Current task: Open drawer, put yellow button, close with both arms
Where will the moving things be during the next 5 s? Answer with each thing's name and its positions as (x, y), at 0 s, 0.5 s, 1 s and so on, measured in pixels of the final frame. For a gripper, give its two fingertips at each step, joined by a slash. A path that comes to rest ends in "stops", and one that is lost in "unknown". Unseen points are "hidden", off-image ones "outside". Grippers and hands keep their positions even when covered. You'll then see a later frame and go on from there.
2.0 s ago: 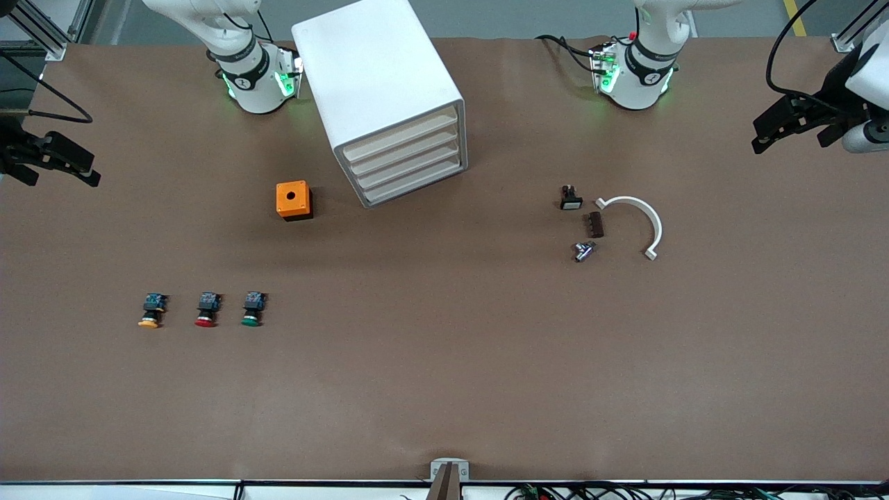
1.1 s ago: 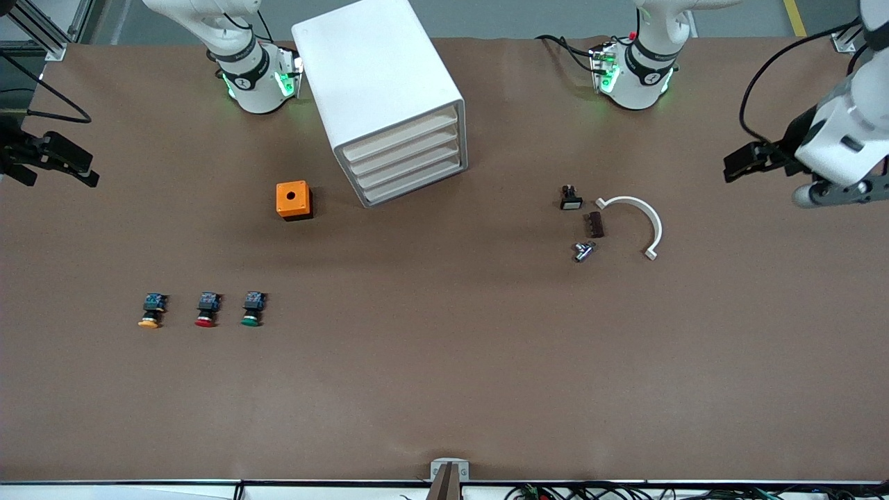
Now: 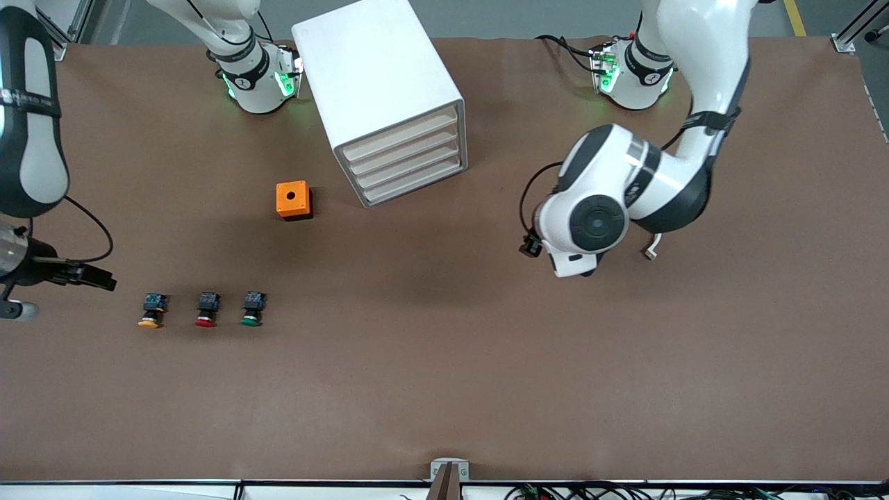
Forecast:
yellow push button: (153, 310) (153, 310) (153, 310) (153, 310) (153, 310) (154, 308) (183, 276) (262, 224) (347, 182) (406, 158) (422, 167)
white cabinet drawer: (381, 81) (381, 81) (381, 81) (381, 81) (391, 105) (408, 139) (413, 157) stops
robot's left gripper: (529, 238)/(551, 200) (474, 205)/(475, 165) (432, 169)/(426, 135) (417, 148)/(412, 121) (416, 142)/(415, 136) (447, 191)/(446, 186) (461, 219)/(460, 203) (517, 271)/(513, 230) (592, 308)/(591, 261) (623, 295)/(640, 250) (602, 274)/(639, 245)
robot's right gripper: (66, 280)/(110, 285) (105, 310)/(145, 315) (127, 309)/(162, 314) (133, 305)/(169, 309) (138, 306)/(171, 308) (147, 307)/(162, 308) (164, 277)/(180, 282) (261, 210)/(276, 221) (369, 163)/(381, 176) (413, 149)/(423, 162) (423, 157)/(433, 172)

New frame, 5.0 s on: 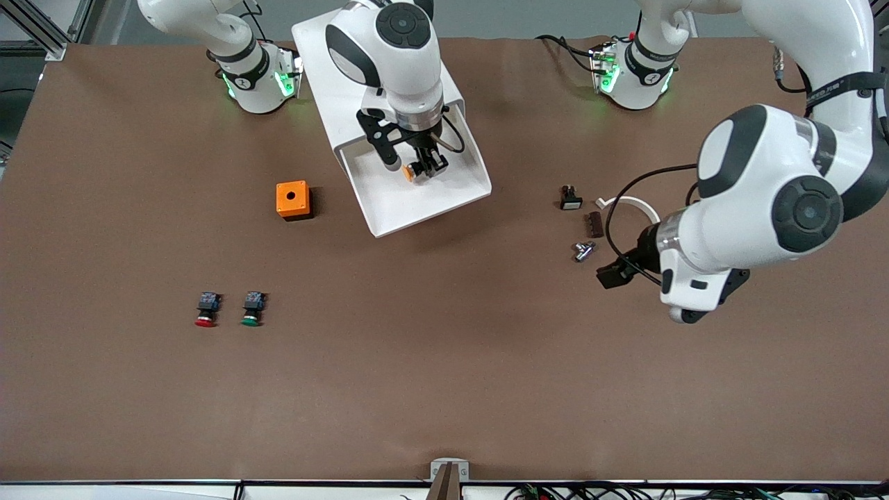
white cabinet drawer: (411, 160) (411, 160) (411, 160) (409, 155) (399, 128) (381, 81) stops
robot's left gripper: (602, 274)/(639, 245) (562, 264)/(604, 245) (489, 258)/(531, 246) (437, 240)/(475, 227) (402, 201)/(438, 186) (386, 171)/(421, 155) (405, 199)/(439, 179) (541, 282)/(580, 258) (661, 265)/(709, 243) (744, 204)/(805, 190) (749, 147)/(810, 139)
robot's right gripper: (423, 157)/(433, 172) (412, 150)/(439, 180) (308, 197)/(352, 216) (160, 235)/(211, 241) (83, 235)/(135, 236) (87, 233)/(139, 234) (79, 235)/(133, 235) (91, 211)/(146, 210) (70, 187)/(128, 188) (52, 183)/(108, 182) (42, 179)/(99, 177)

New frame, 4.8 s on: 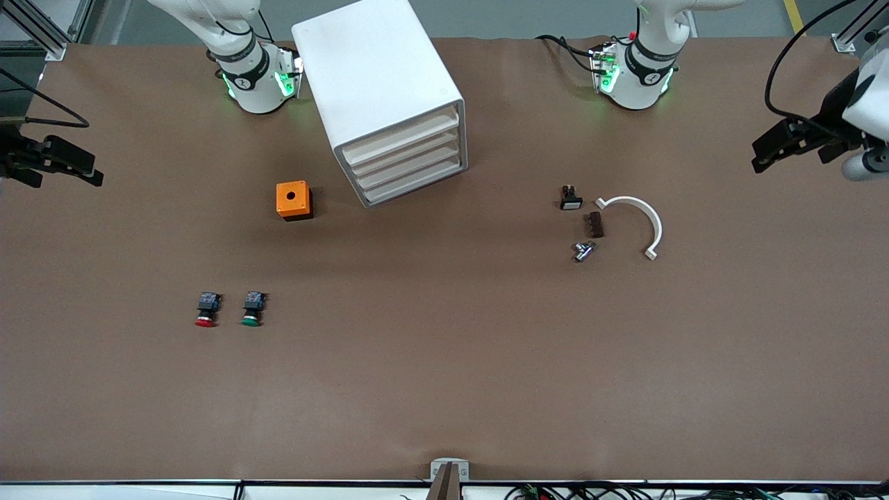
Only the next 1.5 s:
robot's left gripper: (756, 169)/(817, 159) (741, 138)/(801, 131) stops

